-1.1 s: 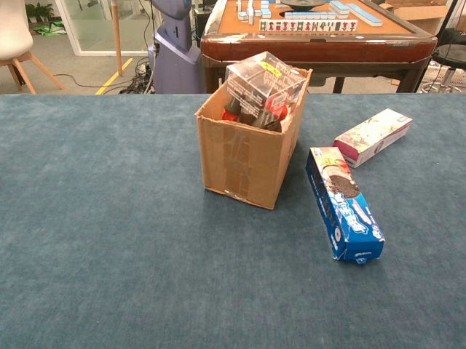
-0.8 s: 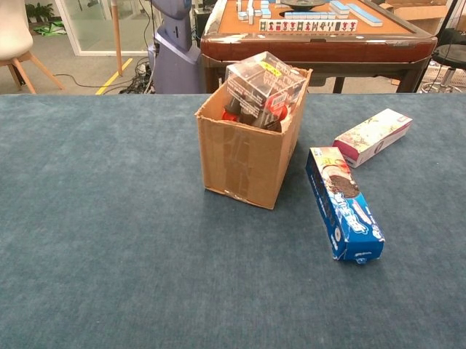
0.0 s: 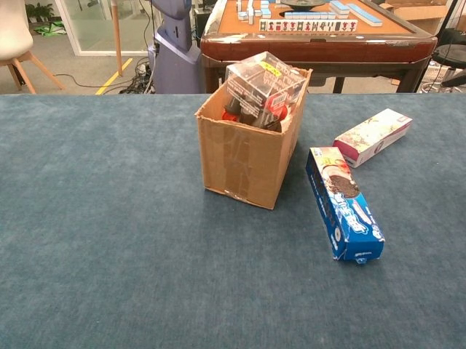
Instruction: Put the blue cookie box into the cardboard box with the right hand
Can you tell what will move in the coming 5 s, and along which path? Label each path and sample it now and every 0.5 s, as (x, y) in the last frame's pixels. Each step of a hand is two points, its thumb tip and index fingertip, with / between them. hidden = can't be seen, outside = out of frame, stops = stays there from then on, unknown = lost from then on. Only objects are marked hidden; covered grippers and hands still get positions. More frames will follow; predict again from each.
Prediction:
blue cookie box: (344, 204) (344, 204) (344, 204) (344, 204) (343, 202) (339, 180) (340, 100) (339, 5) (296, 12) (285, 29) (288, 44)
right robot hand: outside (441, 197)/(363, 149) (406, 206)/(330, 178) (382, 224)/(313, 205) (372, 225)/(320, 212) (368, 200)/(327, 181) (368, 168)/(322, 136) outside outside outside (289, 15)/(298, 4)

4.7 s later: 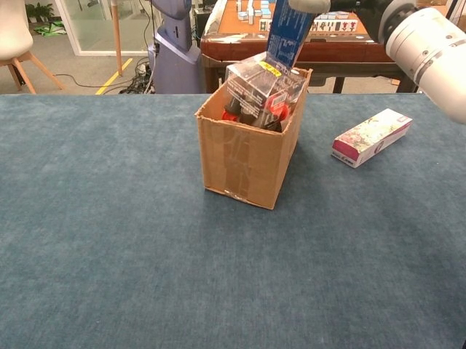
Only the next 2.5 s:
blue cookie box: (288, 36) (289, 49) (302, 55) (309, 58) stops
right robot hand: (291, 3)/(299, 0) (288, 23)/(297, 7) (334, 19)/(334, 3) (362, 17)/(357, 0) outside outside

